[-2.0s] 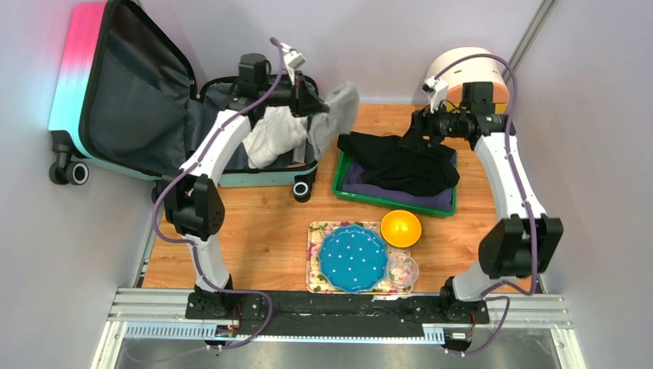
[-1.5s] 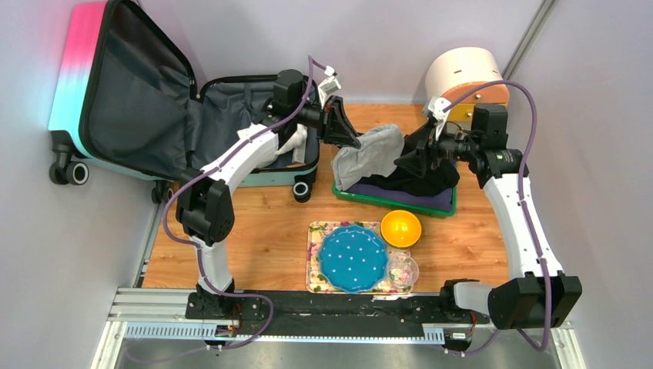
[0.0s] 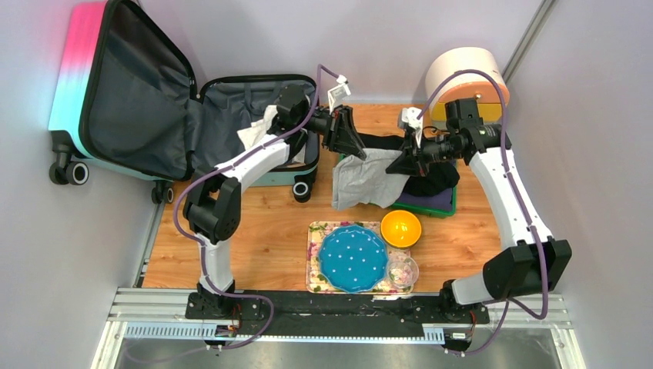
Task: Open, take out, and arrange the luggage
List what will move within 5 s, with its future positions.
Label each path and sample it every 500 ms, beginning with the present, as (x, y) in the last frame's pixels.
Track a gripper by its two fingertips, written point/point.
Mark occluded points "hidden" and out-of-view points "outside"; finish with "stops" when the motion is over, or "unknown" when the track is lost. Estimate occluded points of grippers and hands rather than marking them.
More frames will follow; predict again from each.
grey cloth: (367, 178) (385, 164) (389, 161) stops
white towel: (278, 132) (278, 132) (278, 132) (278, 132) (278, 132) (280, 132) (287, 138) (294, 149) (298, 150) (308, 140) (338, 115)
robot's left gripper: (367, 154)/(366, 155) (339, 130)/(348, 144) (289, 121)/(306, 130) (263, 107)/(281, 111) (282, 115)/(293, 118) (286, 120)/(286, 120) (296, 125)/(296, 125) (301, 156)/(301, 156) (300, 162)/(300, 162) (290, 141)/(290, 141) (306, 107)/(306, 107)
robot's right gripper: (387, 169)/(388, 167) (401, 156)/(402, 155) (403, 153)/(416, 146) (405, 119)/(424, 107) (393, 124)/(411, 112) (378, 125)/(395, 113) (356, 127)/(371, 116) (330, 127)/(346, 124) (310, 137)/(320, 135) (327, 120)/(327, 120) (378, 93)/(378, 93)

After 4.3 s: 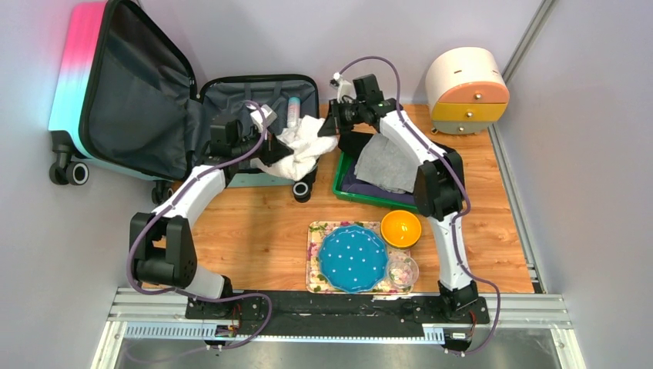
white towel: (300, 149) (325, 124) (360, 118) (372, 145) (384, 168) (388, 173) (387, 175) (386, 173) (385, 171) (389, 165) (390, 167)
robot's left gripper: (292, 150)/(292, 150) (293, 122)/(293, 122) (349, 91)/(349, 91) (342, 162)/(343, 163) (327, 144)/(337, 155) (344, 152)/(348, 160) (344, 147)/(348, 154) (340, 152)/(343, 159) (339, 152)/(342, 159) (334, 148)/(338, 155) (344, 129)/(352, 140)
robot's right gripper: (321, 134)/(321, 134) (357, 99)/(357, 99) (427, 85)/(427, 85) (431, 171)/(431, 171) (431, 177)/(432, 177) (427, 172)/(446, 173) (418, 192)/(430, 178) (413, 220)/(423, 204) (425, 186)/(425, 186) (428, 164)/(428, 164) (430, 172)/(430, 171)

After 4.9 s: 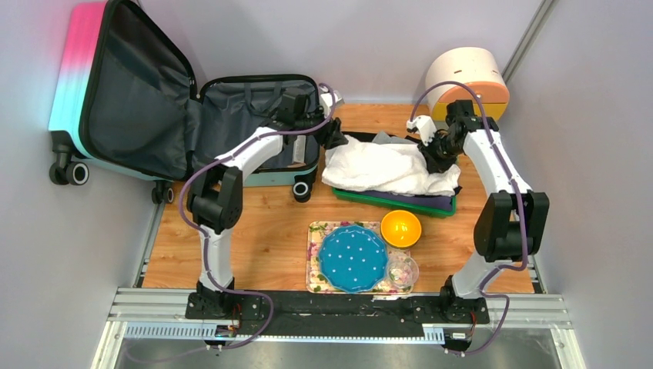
grey cloth: (391, 161) (391, 161) (391, 161) (391, 161) (391, 161) (391, 161) (391, 161) (393, 162) (395, 163) (413, 167) (472, 194)
white towel: (390, 167) (389, 168) (388, 164) (387, 164) (387, 164) (386, 162) (385, 159) (392, 159) (399, 160) (420, 162) (478, 188)
green tray: (395, 181) (395, 181) (395, 181) (395, 181) (395, 181) (395, 181) (395, 181) (396, 181) (398, 181) (414, 184) (467, 202)
black garment: (400, 163) (400, 163) (400, 163) (400, 163) (400, 163) (400, 163) (400, 163) (402, 164) (405, 165) (422, 170) (479, 197)
folded purple garment: (396, 181) (396, 181) (396, 181) (396, 181) (396, 181) (396, 181) (396, 181) (397, 181) (399, 181) (415, 184) (466, 202)
robot's left gripper: (341, 132)/(348, 142) (351, 145)/(351, 145) (346, 124)/(346, 124) (342, 131)/(342, 131) (342, 131)/(342, 131) (339, 130)/(339, 130) (335, 117)/(335, 117) (329, 111)/(343, 122) (304, 114)/(318, 124) (303, 126)/(317, 134) (307, 117)/(321, 125)
robot's right gripper: (429, 171)/(430, 171) (431, 173)/(431, 172) (435, 161)/(437, 159) (439, 153)/(455, 148) (420, 180)/(434, 178) (443, 151)/(443, 151) (449, 161)/(449, 161) (440, 141)/(463, 136) (373, 165)/(386, 150) (409, 173)/(426, 163) (473, 190)/(498, 198)

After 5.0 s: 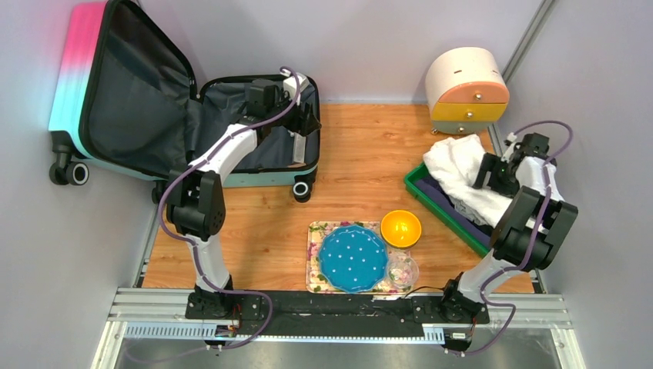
grey cloth: (476, 196) (475, 197) (475, 197) hidden hidden hidden hidden (497, 211) stops
white towel: (483, 190) (480, 190) (482, 192) (485, 193) (482, 196) (494, 210) (504, 214) stops
green tray: (471, 204) (470, 205) (470, 205) (471, 206) (469, 205) (484, 216) (497, 219) stops
black garment: (484, 199) (483, 200) (483, 200) (485, 201) (483, 201) (496, 212) (507, 215) stops
folded purple garment: (470, 204) (469, 205) (469, 205) (470, 206) (468, 205) (483, 216) (496, 219) stops
robot's left gripper: (307, 117)/(321, 125) (309, 117)/(321, 125) (308, 121)/(321, 129) (304, 126)/(317, 134) (302, 126)/(314, 134) stops
robot's right gripper: (475, 190)/(499, 199) (465, 188)/(490, 191) (427, 178)/(438, 171) (402, 189)/(411, 182) (404, 182)/(405, 181) (422, 173)/(423, 173) (439, 163)/(452, 162) (459, 101)/(479, 101) (467, 108)/(480, 108) (467, 113)/(478, 113) (465, 113)/(475, 114)

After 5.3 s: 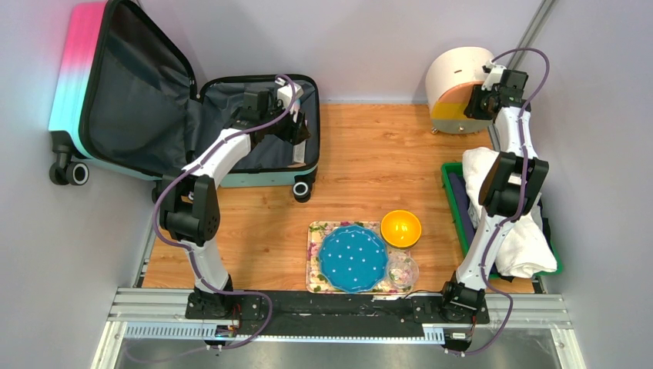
rounded cream drawer organizer: (467, 90) (465, 89) (451, 94) (416, 102) (400, 103) (383, 105) stops
slim white box: (300, 142) (300, 142) (300, 142) (300, 142) (300, 142) (300, 142) (300, 142) (300, 142) (300, 142) (300, 142) (314, 121)
robot's left gripper: (297, 127)/(310, 135) (297, 127)/(310, 135) (297, 125)/(310, 133) (296, 126)/(309, 133) (288, 127)/(301, 133) (287, 128)/(300, 133) (281, 130)/(294, 134) (277, 131)/(292, 135) (284, 138)/(298, 136) (294, 143)/(305, 141) (302, 140)/(302, 140)
robot's right gripper: (466, 113)/(473, 113) (467, 113)/(468, 113) (452, 120)/(455, 120) (415, 128)/(418, 129) (375, 132)/(387, 136) (383, 119)/(394, 121) (379, 116)/(388, 119) (382, 116)/(384, 117) (384, 125)/(388, 126) (386, 136)/(389, 137) (386, 140)/(390, 140)

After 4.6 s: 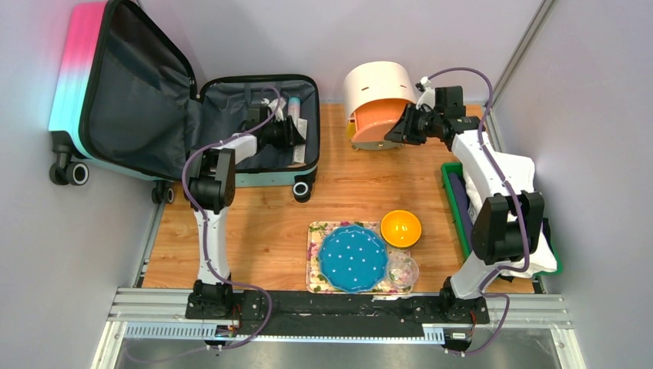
slim white box: (300, 142) (319, 114) (340, 92) (351, 104) (363, 126) (366, 135) (365, 139) (377, 129) (399, 109) (405, 106) (401, 110)
robot's left gripper: (297, 143)/(305, 142) (301, 129)/(301, 129) (342, 94)/(342, 94) (353, 105)/(353, 105) (358, 133)/(358, 133) (359, 139)/(359, 139) (359, 142)/(359, 142) (358, 141)/(358, 141) (343, 114)/(346, 137) stops
robot's right gripper: (386, 138)/(389, 139) (387, 140)/(390, 141) (382, 141)/(395, 143) (391, 139)/(405, 138) (397, 125)/(410, 100) (379, 149)/(387, 123) (378, 149)/(384, 127) (381, 142)/(381, 141) (418, 118)/(420, 115) (427, 115)/(429, 113) (424, 119)/(425, 117)

